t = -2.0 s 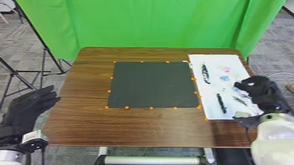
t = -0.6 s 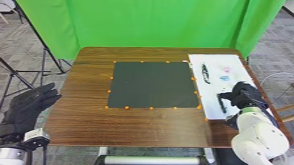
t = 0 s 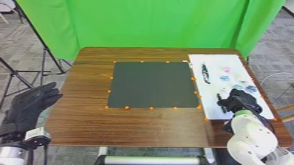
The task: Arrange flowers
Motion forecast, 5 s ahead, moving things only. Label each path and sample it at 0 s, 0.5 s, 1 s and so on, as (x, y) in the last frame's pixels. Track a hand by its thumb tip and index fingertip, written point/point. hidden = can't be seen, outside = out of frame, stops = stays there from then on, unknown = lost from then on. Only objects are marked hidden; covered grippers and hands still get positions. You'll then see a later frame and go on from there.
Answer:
right black-gloved robot hand: (218, 103)/(229, 99) (218, 108)/(227, 104) (218, 108)/(226, 104) (219, 107)/(225, 104) (219, 107)/(224, 104) (219, 105)/(224, 103) (220, 102)/(225, 100) (219, 99)/(225, 96) (217, 97)/(224, 95) (212, 103)/(218, 101) (210, 104)/(215, 100)

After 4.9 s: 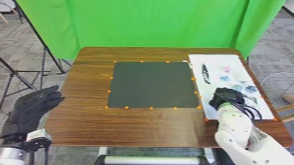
short dark green leafy sprig: hidden hidden hidden hidden (165, 73) (144, 81) (126, 88) (129, 94) (129, 94) hidden (132, 99)
left black-gloved robot hand: (43, 93)/(59, 87) (43, 92)/(59, 86) (42, 92)/(58, 86) (40, 91)/(56, 85) (38, 90)/(54, 84) (44, 88)/(60, 82) (51, 84)/(67, 78) (57, 80)/(74, 74) (58, 79)/(75, 73) (52, 80)/(68, 75) (49, 93)/(65, 87)
right black-gloved robot hand: (210, 104)/(215, 100) (210, 103)/(215, 100) (200, 99)/(204, 96) (183, 91)/(187, 88) (166, 83)/(169, 80) (143, 90)/(145, 86) (125, 95)/(128, 92) (128, 99)/(130, 96) (128, 99)/(130, 95) (113, 92)/(120, 88) (130, 95)/(140, 90)

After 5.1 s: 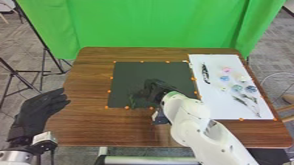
branched green sprig with pale buds: (247, 104) (247, 104) (247, 104) (247, 104) (247, 104) (247, 104) (248, 103) (252, 101) (247, 91) (216, 84) (177, 77)
pale teal flower: (237, 88) (237, 88) (237, 88) (237, 88) (237, 88) (237, 88) (237, 88) (237, 87) (235, 84) (234, 82) (232, 81)
left black-gloved robot hand: (48, 95)/(64, 89) (49, 93)/(65, 87) (47, 100)/(62, 94) (49, 100)/(64, 94) stops
right black-gloved robot hand: (133, 96)/(144, 91) (130, 108)/(139, 102) (169, 82)/(180, 76) (204, 93)/(215, 87) (239, 103)/(251, 97) (250, 109)/(261, 104) (248, 110)/(256, 106) (249, 106)/(254, 103) (244, 96)/(249, 93) (214, 89)/(218, 86) (177, 82)/(181, 79)

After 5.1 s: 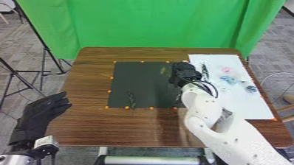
branched green sprig with pale buds: (170, 76) (157, 89) (152, 94) (148, 95) (145, 96) stops
left black-gloved robot hand: (51, 99)/(66, 93) (53, 97)/(69, 90) (54, 94)/(70, 88) (55, 94)/(71, 88) (56, 94)/(72, 88) (56, 94)/(72, 88) (57, 95)/(73, 89) (57, 95)/(73, 89) (58, 96)/(74, 90) stops
right black-gloved robot hand: (170, 81)/(173, 78) (159, 94)/(161, 91) (154, 99)/(156, 96) (150, 101)/(152, 97) (148, 101)/(150, 97) (148, 100)/(150, 96) (147, 99)/(150, 95) (148, 95)/(152, 91) (163, 84)/(169, 80) (178, 72)/(185, 69) (191, 68)/(198, 65)

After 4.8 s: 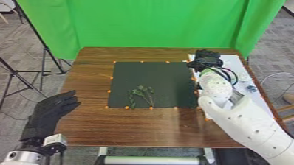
right black-gloved robot hand: (187, 65)/(195, 62) (195, 73)/(202, 69) (200, 78)/(205, 74) (197, 79)/(202, 76) (198, 78)/(202, 75) (201, 79)/(204, 76) (201, 78)/(204, 75) (200, 72)/(204, 68) (198, 61)/(202, 57) (193, 60)/(197, 56) (183, 59)/(187, 55)

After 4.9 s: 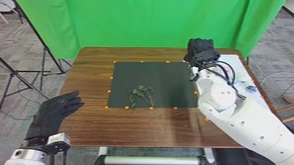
forked dark green leafy sprig: hidden (181, 66) (170, 80) (172, 87) (173, 93) stops
right black-gloved robot hand: (185, 59)/(189, 55) (175, 59)/(180, 55) (166, 76)/(170, 75) (168, 89)/(171, 87) (170, 102)/(172, 99) (171, 107)/(174, 104) (171, 107)/(176, 103) (170, 96)/(179, 92) (178, 90)/(188, 86) (194, 91)/(202, 86) (209, 92)/(216, 86)

